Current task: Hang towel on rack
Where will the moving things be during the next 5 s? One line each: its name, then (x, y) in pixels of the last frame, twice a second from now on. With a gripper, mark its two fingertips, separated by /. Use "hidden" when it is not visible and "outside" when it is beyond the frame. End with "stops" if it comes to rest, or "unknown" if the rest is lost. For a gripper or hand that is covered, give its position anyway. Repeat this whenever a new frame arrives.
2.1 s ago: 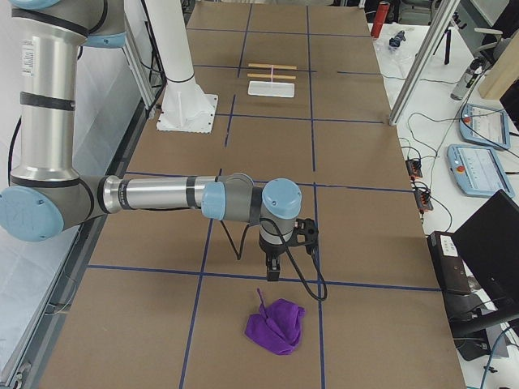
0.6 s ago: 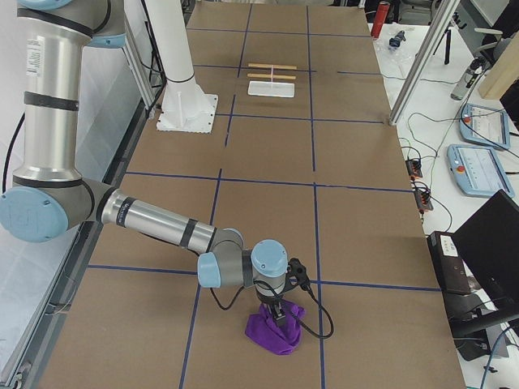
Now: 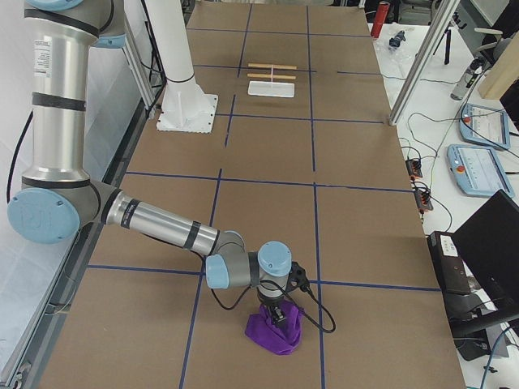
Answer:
purple towel: (276, 326) (276, 326) (276, 326) (276, 326) (275, 326) (274, 327) (275, 326) (276, 324) (281, 310) (306, 247) (305, 200)
robot's right gripper: (263, 299)/(274, 322) (271, 311)/(277, 321) (275, 315)/(277, 319) (270, 312)/(275, 321) (264, 315)/(270, 324) (261, 316)/(267, 326) (258, 317)/(266, 329) (262, 322)/(263, 323) (275, 303)/(275, 304) (311, 228)/(311, 229) (326, 161)/(327, 162)

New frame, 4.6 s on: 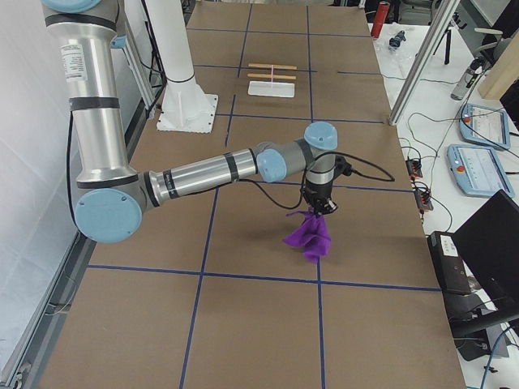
purple towel: (311, 235) (304, 192) (297, 148) (291, 105) (288, 96) (286, 90) (285, 85) (285, 84) (283, 85) (281, 89) (278, 94)
robot's left gripper: outside outside (312, 10)/(312, 12) (305, 33)/(313, 34) (295, 56)/(306, 57) (287, 66)/(298, 68) (284, 69)/(294, 70) (282, 70)/(292, 71) (285, 71)/(287, 72) (285, 71)/(286, 71) (283, 68)/(284, 68)
robot's right gripper: (317, 213)/(318, 213) (326, 150)/(326, 151) (310, 107)/(310, 107) (293, 86)/(293, 87) (285, 73)/(285, 73) (285, 69)/(285, 69) (284, 68)/(285, 68) (284, 66)/(285, 66) (285, 64)/(285, 64) (285, 66)/(285, 66) (278, 78)/(288, 85)

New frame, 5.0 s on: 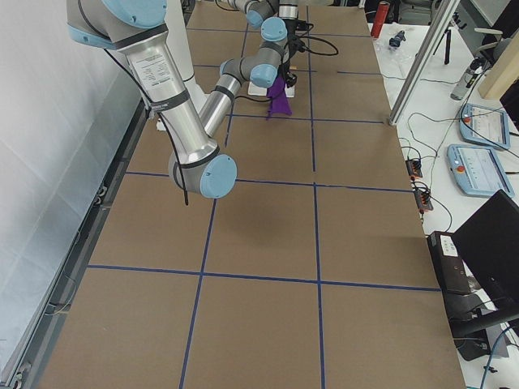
purple towel: (278, 94) (280, 86) (282, 78) (283, 78) (285, 80) stops
robot's left gripper: (283, 68)/(284, 68) (282, 64)/(283, 64) (286, 56)/(286, 57) (288, 52)/(288, 52) (288, 50)/(290, 53) (294, 28)/(291, 36) (296, 1)/(291, 9) outside/(286, 2) outside stops
robot's right gripper: (278, 79)/(288, 86) (287, 104)/(300, 117) (304, 146)/(321, 158) (307, 177)/(326, 190) (307, 187)/(325, 203) (297, 231)/(311, 253) (278, 263)/(284, 292) (279, 262)/(283, 292) (284, 258)/(287, 288) stops

